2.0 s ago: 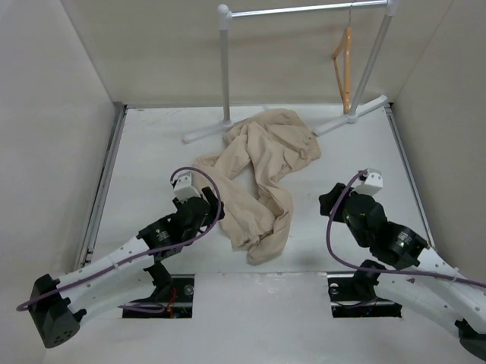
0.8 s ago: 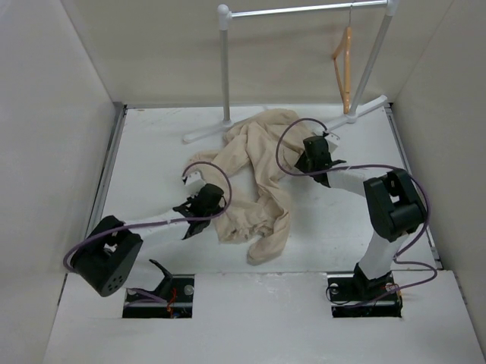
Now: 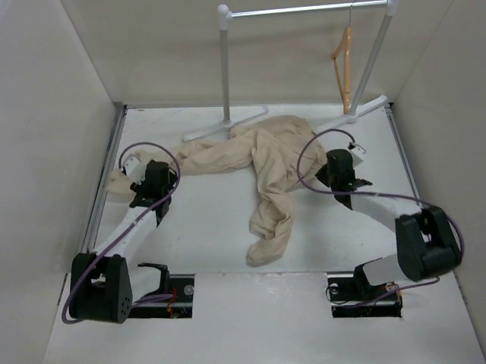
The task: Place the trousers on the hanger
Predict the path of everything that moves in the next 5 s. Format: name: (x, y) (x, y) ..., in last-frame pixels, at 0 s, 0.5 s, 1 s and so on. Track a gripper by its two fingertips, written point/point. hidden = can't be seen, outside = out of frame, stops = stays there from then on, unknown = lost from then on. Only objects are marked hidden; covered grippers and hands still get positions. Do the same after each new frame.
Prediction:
beige trousers: (240, 173) (251, 182) (251, 182) (243, 180) (242, 190) (243, 198) stops
robot's left gripper: (156, 186)/(166, 174) (229, 230)/(244, 228) (262, 265)/(267, 266) (176, 185)/(177, 183) (111, 204)/(115, 197) (127, 190)/(139, 175) (142, 178)/(152, 165) (144, 152)/(145, 151) (134, 144)/(137, 139) (149, 152)/(160, 141) (176, 184)/(189, 174)
robot's right gripper: (320, 171)/(320, 171) (350, 180)/(350, 180) (348, 185)/(348, 185) (350, 185)/(350, 185) (349, 201)/(349, 201) (344, 193)/(344, 193) (311, 176)/(324, 182) (322, 175)/(331, 179) (345, 167)/(354, 176) (338, 160)/(347, 169) (343, 165)/(343, 165)

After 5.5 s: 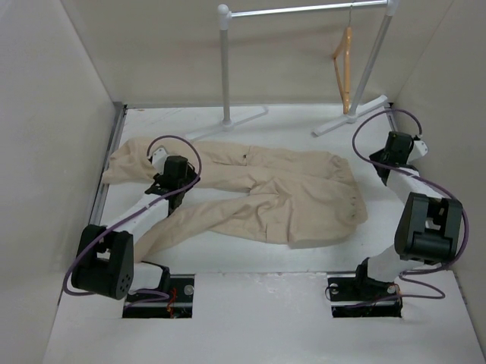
beige trousers: (243, 196) (243, 196) (244, 196) (253, 194) (255, 193) (255, 193) (255, 193) (255, 193) (255, 193) (255, 193) (251, 193)
robot's left gripper: (180, 184)/(193, 175) (188, 190)/(201, 181) (187, 191)/(199, 183) (174, 189)/(186, 179) (132, 190)/(138, 176) (137, 172)/(138, 170) (120, 162)/(121, 159) (118, 155)/(123, 144) (152, 150)/(158, 141) (149, 146)/(150, 145) (122, 129)/(130, 121)
robot's right gripper: (374, 157)/(375, 160) (344, 152)/(353, 163) (341, 162)/(341, 162) (375, 154)/(377, 157) (346, 145)/(347, 147) (288, 179)/(298, 183) (283, 189)/(296, 194) (285, 195)/(286, 195) (268, 211)/(278, 211) (263, 212)/(273, 212) (265, 211)/(278, 212)

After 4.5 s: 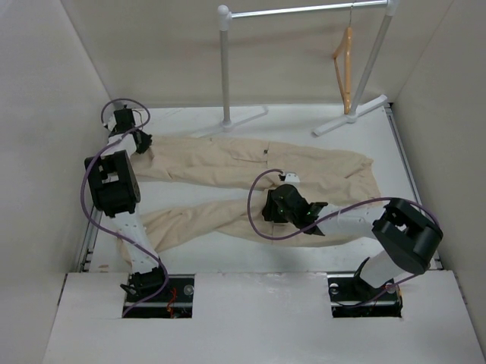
beige trousers: (255, 193) (251, 193) (251, 193) (250, 194) (249, 194) (249, 194) (249, 194) (250, 194) (263, 186) stops
robot's left gripper: (149, 146)/(150, 145) (122, 129)/(130, 121) (128, 169)/(135, 161) (120, 171)/(121, 169) (106, 165)/(110, 154) (150, 150)/(156, 141) (136, 165)/(140, 156) (182, 159)/(190, 149) (178, 178)/(188, 168) (159, 210)/(164, 205) (174, 240)/(188, 237)
robot's right gripper: (263, 212)/(273, 212) (265, 211)/(278, 212) (275, 198)/(289, 199) (314, 188)/(327, 195) (326, 170)/(338, 179) (359, 158)/(367, 169) (357, 148)/(366, 160) (355, 159)/(356, 159) (380, 132)/(383, 138) (352, 147)/(355, 151) (314, 159)/(325, 166)

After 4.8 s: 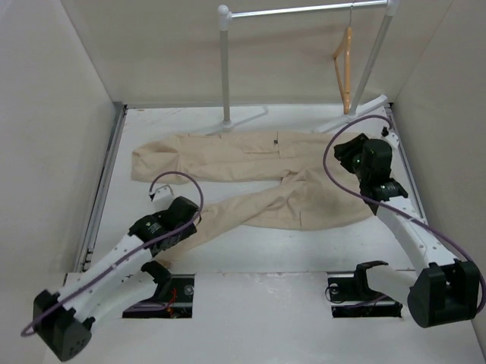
robot's left gripper: (177, 233)/(189, 227) (179, 241)/(193, 240) (182, 243)/(193, 243) (188, 241)/(190, 241) (187, 241)/(191, 241) (191, 219)/(193, 219) (178, 176)/(181, 175) (167, 164)/(174, 159) (179, 210)/(193, 208) (181, 212)/(184, 211) (135, 209)/(137, 207)
robot's right gripper: (336, 146)/(342, 153) (314, 162)/(326, 169) (317, 161)/(330, 168) (322, 159)/(334, 166) (323, 161)/(336, 168) (322, 162)/(333, 168) (308, 166)/(320, 172) (303, 172)/(309, 174) (299, 182)/(305, 184) (297, 184)/(305, 186) (292, 188)/(301, 190)

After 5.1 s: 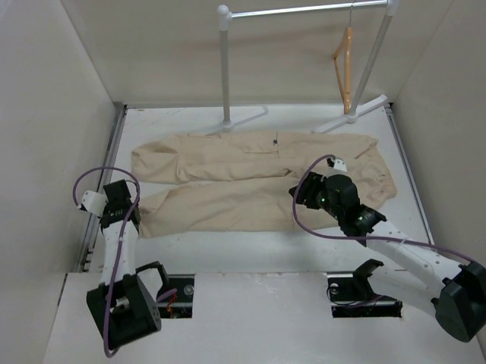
robot's left gripper: (126, 217)/(127, 213) (119, 196)/(125, 184) (150, 208)/(160, 196) (136, 188)/(137, 185) (155, 199)/(164, 187) (186, 207)/(195, 200) (188, 217)/(197, 210) (187, 219)/(196, 212) (168, 221)/(177, 211) (138, 235)/(143, 222) (137, 211)/(138, 209)
robot's right gripper: (290, 190)/(300, 192) (290, 193)/(303, 196) (290, 194)/(302, 196) (303, 192)/(309, 194) (337, 190)/(347, 197) (378, 205)/(385, 219) (373, 206)/(378, 217) (377, 197)/(383, 210) (374, 202)/(374, 202) (367, 192)/(367, 192) (372, 187)/(372, 187)

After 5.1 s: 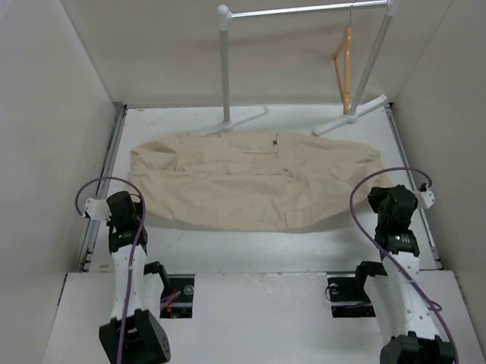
beige trousers: (259, 182) (257, 185) (261, 175) (263, 170) (263, 167) (264, 165) (263, 165) (261, 166) (260, 168) (262, 174) (264, 184)
robot's left gripper: (133, 204)/(133, 203) (113, 188)/(114, 186) (134, 146)/(135, 144) (141, 115)/(143, 113) (139, 143)/(150, 132) (142, 173)/(148, 159) (142, 165)/(143, 163) (138, 171)/(138, 169) (137, 173)/(137, 171) (131, 182)/(131, 181) (122, 205)/(123, 202)
robot's right gripper: (374, 188)/(374, 188) (386, 194)/(386, 194) (377, 172)/(377, 172) (369, 154)/(370, 156) (359, 145)/(366, 155) (332, 159)/(341, 168) (351, 177)/(360, 189) (375, 192)/(379, 205) (377, 185)/(377, 185) (396, 182)/(396, 182) (395, 195)/(395, 195)

